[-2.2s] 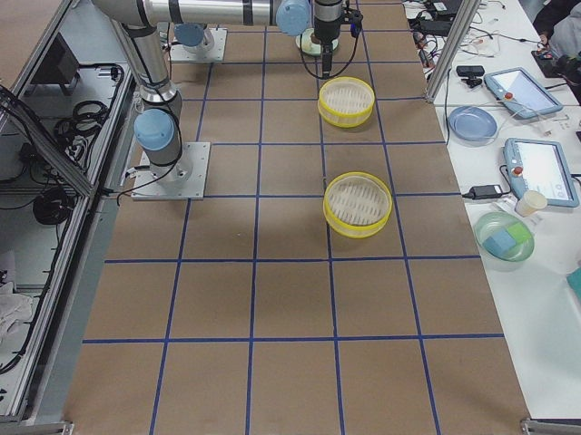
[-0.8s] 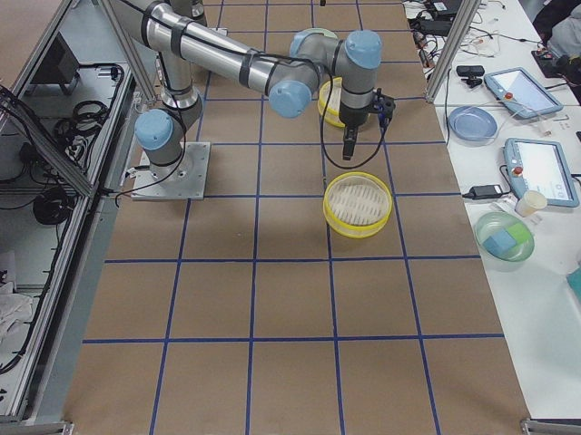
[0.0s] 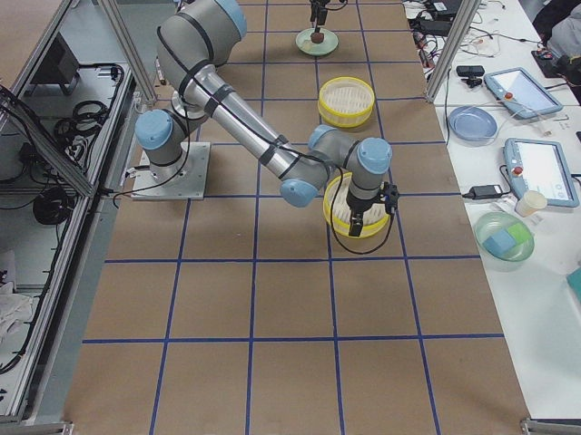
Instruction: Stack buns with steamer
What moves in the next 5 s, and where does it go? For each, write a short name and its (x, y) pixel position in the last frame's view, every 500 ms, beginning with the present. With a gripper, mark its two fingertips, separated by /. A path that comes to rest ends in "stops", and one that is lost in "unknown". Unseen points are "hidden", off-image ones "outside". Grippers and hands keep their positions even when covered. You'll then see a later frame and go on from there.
yellow steamer basket: (358, 205) (358, 205) (355, 204) (351, 202) (351, 192) (352, 175) (352, 155) (350, 135) (348, 116) (348, 100) (349, 86)
white bun: (314, 44) (314, 44) (315, 42) (321, 38) (338, 34) (346, 51) (347, 70) hidden hidden hidden hidden
robot's left gripper: (311, 28)/(315, 37) (308, 37)/(312, 46) (308, 43)/(310, 48) (322, 32)/(323, 33) (341, 22)/(341, 23) (351, 49)/(351, 50) (347, 75)/(347, 75) (348, 76)/(348, 79) (354, 47)/(355, 54) (344, 6)/(344, 15) (327, 7)/(328, 16)
robot's right gripper: (353, 216)/(352, 240) (355, 222)/(357, 246) (351, 225)/(352, 237) (351, 230)/(352, 232) (354, 222)/(354, 225) (356, 201)/(357, 203) (359, 173)/(359, 175) (356, 156)/(356, 158) (349, 136)/(349, 138) (344, 118)/(344, 120) (344, 102)/(344, 104)

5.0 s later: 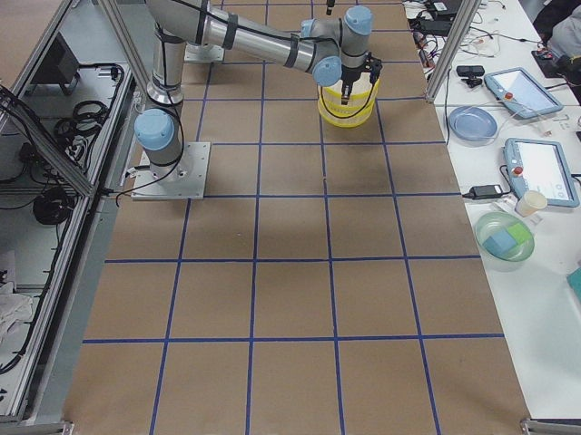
robot's left gripper: (327, 7)/(328, 16) (319, 25)/(320, 33) (316, 35)/(317, 43) (316, 41)/(316, 44) (320, 33)/(321, 35) (331, 18)/(331, 19) (339, 10)/(340, 11) (348, 20)/(349, 21) (353, 46)/(354, 47) (356, 66)/(357, 67) (354, 66)/(359, 69)
robot's right gripper: (344, 102)/(344, 104) (344, 106)/(344, 107) (344, 104)/(344, 106) (345, 107)/(344, 108) (345, 107)/(345, 109) (344, 108)/(344, 110) (345, 103)/(343, 112) (344, 85)/(342, 102) (331, 69)/(332, 87) (321, 58)/(321, 76) (320, 57)/(320, 75)

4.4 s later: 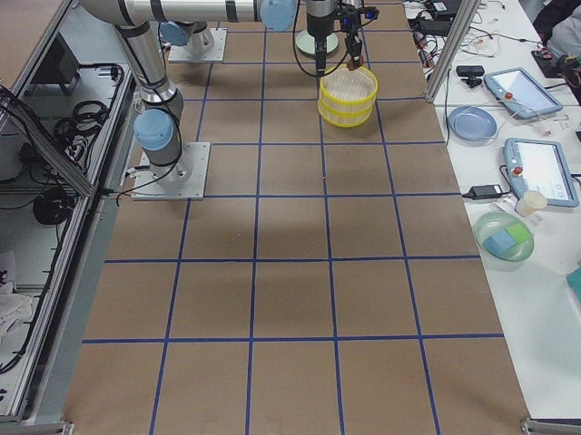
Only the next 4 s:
brown bun: (355, 63) (358, 71) (360, 79) (363, 87) stops
robot's left gripper: (356, 65)/(357, 65) (354, 67)/(358, 69) (353, 58)/(362, 61) (354, 33)/(361, 38) outside outside outside stops

